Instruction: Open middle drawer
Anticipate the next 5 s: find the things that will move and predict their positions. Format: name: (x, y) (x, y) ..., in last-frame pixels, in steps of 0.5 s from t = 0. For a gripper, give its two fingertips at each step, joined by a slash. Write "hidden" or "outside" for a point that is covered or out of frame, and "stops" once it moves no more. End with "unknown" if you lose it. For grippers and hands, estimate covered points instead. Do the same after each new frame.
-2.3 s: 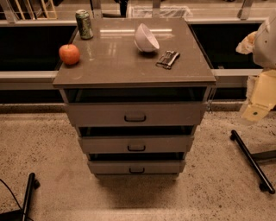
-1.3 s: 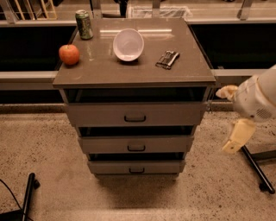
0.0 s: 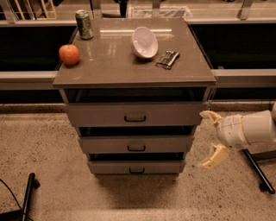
white bowl: (144, 43) (145, 40) (146, 38) (144, 40) (139, 44) (145, 40) (146, 40) (146, 41) (140, 44) (132, 45) (131, 45)
robot gripper: (200, 114)/(200, 166) (192, 116)/(189, 167) (185, 119)/(179, 167) (180, 124)/(179, 171) (177, 131)/(182, 175) (176, 131)/(181, 176) (175, 133)/(179, 176) (173, 136)/(176, 176) (170, 134)/(174, 173) (170, 132)/(173, 170) (170, 130)/(172, 167)

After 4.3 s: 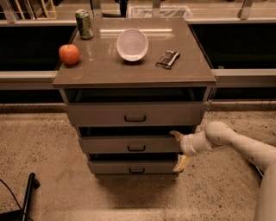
white bowl: (132, 45) (131, 45) (137, 44) (144, 41) (145, 41) (144, 42) (143, 43) (133, 45) (132, 45) (137, 43) (143, 40)
robot gripper: (169, 132)/(173, 171) (170, 131)/(172, 168) (169, 129)/(171, 166) (169, 132)/(170, 163) (166, 134)/(169, 165) (163, 137)/(168, 169) (160, 140)/(167, 174) (160, 135)/(167, 174) (163, 133)/(168, 171) (165, 134)/(168, 166) (168, 134)/(168, 161)

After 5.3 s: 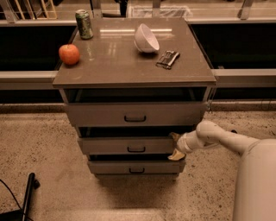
grey drawer with black handle: (136, 141) (136, 144) (135, 147) (135, 147) (136, 148) (136, 148) (136, 148) (136, 151) (136, 156) stops
white bowl: (146, 39) (146, 40) (141, 43) (135, 45) (132, 45) (141, 43) (146, 41) (146, 39) (146, 41) (139, 43) (132, 45)
robot gripper: (169, 134)/(168, 158) (166, 141)/(166, 153) (165, 145)/(164, 155) (164, 146)/(164, 159) (163, 144)/(166, 170) (164, 138)/(168, 174) (162, 146)/(166, 177) (161, 154)/(163, 179) (160, 165)/(164, 184) (160, 157)/(166, 180) (160, 148)/(168, 175)

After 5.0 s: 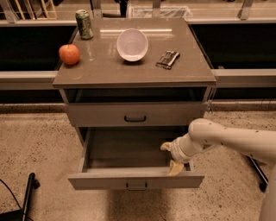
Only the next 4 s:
white bowl: (132, 45) (137, 44) (145, 42) (146, 40) (146, 40) (143, 42) (133, 45) (138, 44) (145, 41)
robot gripper: (160, 148)/(168, 175) (162, 144)/(165, 162) (162, 148)/(163, 156) (162, 158)/(162, 161) (160, 167)/(160, 170) (160, 171)/(161, 174) (160, 176)/(162, 179) (162, 170)/(163, 174) (167, 154)/(168, 158)

